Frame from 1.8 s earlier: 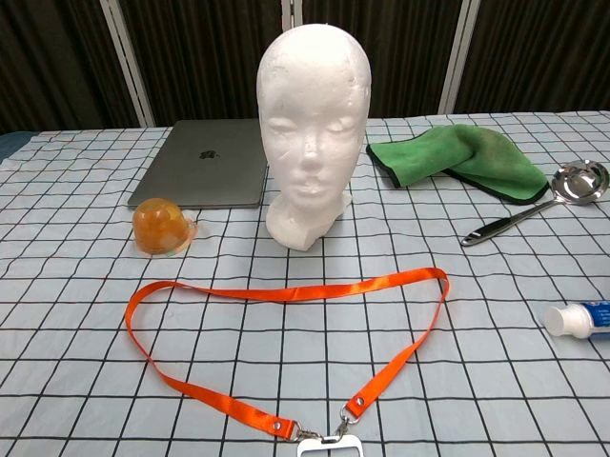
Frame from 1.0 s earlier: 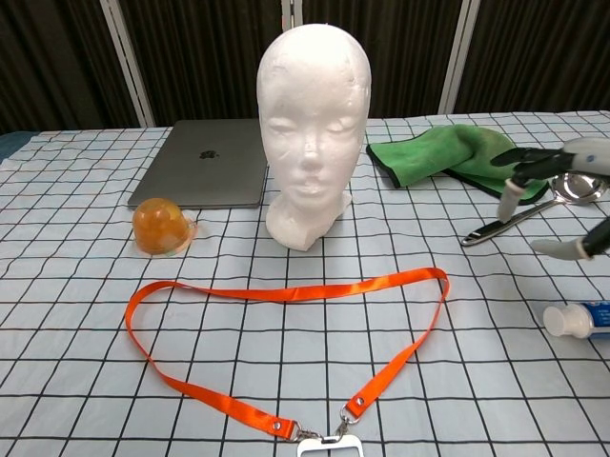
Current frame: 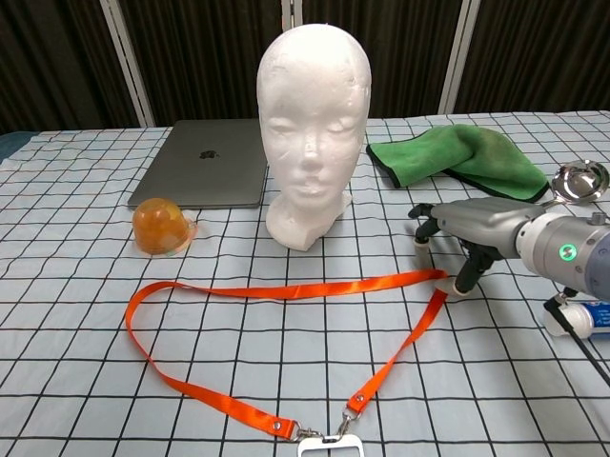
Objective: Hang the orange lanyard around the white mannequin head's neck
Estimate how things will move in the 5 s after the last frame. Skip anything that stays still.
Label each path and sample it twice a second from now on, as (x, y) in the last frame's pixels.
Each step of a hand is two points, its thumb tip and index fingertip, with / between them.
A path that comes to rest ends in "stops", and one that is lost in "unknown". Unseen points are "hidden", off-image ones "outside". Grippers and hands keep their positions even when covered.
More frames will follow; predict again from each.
orange lanyard with badge holder: (294, 360) (294, 359) (297, 359) (300, 360) (302, 361) (302, 361) (303, 362) (305, 354) (308, 293) (314, 177) (316, 148)
left robot hand: outside outside (0, 228)/(27, 186) (103, 260)/(126, 225) (174, 285)/(193, 260) (183, 289)/(192, 279) (186, 288)/(191, 285) (185, 265)/(188, 260) (153, 178)/(157, 170) (145, 86)/(147, 78) (163, 28)/(163, 20)
right robot hand: (437, 284)/(423, 264) (433, 281)/(424, 266) (436, 279)/(429, 268) (443, 280)/(438, 270) (449, 279)/(444, 271) (450, 280)/(445, 273) (451, 280)/(446, 273) (451, 260)/(445, 253) (440, 145)/(435, 134) (442, 20)/(435, 16) (428, 0)/(420, 0)

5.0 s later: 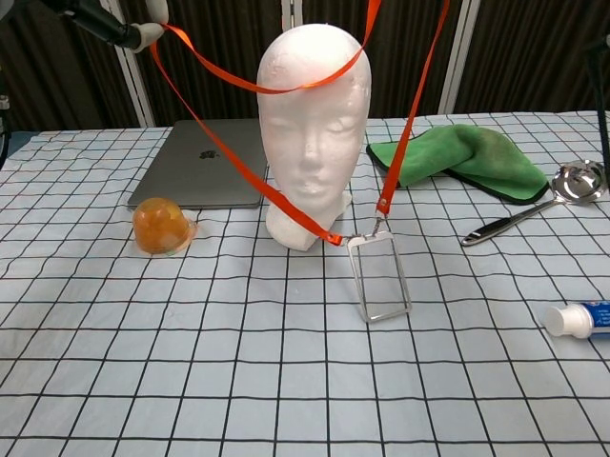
orange lanyard with badge holder: (316, 150) (313, 110) (318, 176) (322, 214) (322, 213) (322, 213) (322, 213) (322, 213) (322, 215) (323, 237) (337, 262)
left robot hand: (161, 30)/(161, 22) (184, 2)/(184, 0) (194, 52)/(192, 7) (191, 76)/(186, 6) (108, 86)/(111, 2) (6, 116)/(24, 4) outside outside outside outside outside
right robot hand: (429, 0)/(421, 0) (415, 0)/(408, 0) (432, 23)/(430, 0) (468, 24)/(464, 0) (532, 26)/(539, 0) (547, 108)/(546, 70) (486, 218)/(415, 214) (430, 237)/(369, 231) (436, 253)/(377, 250) (456, 290)/(398, 306) (493, 343)/(423, 370)

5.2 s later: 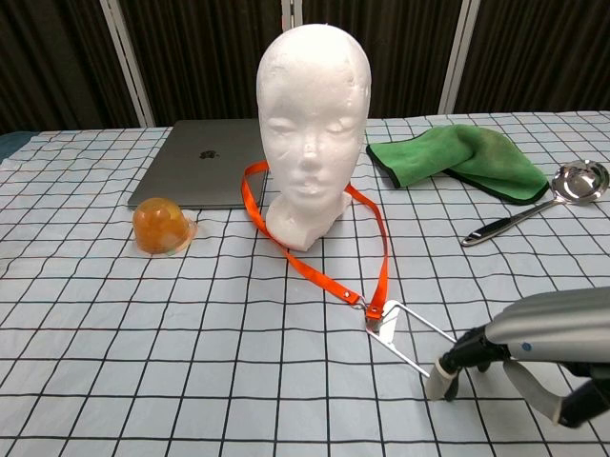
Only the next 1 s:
right robot hand: (508, 365)/(433, 396) (528, 328)/(435, 357) (608, 205)/(540, 148)

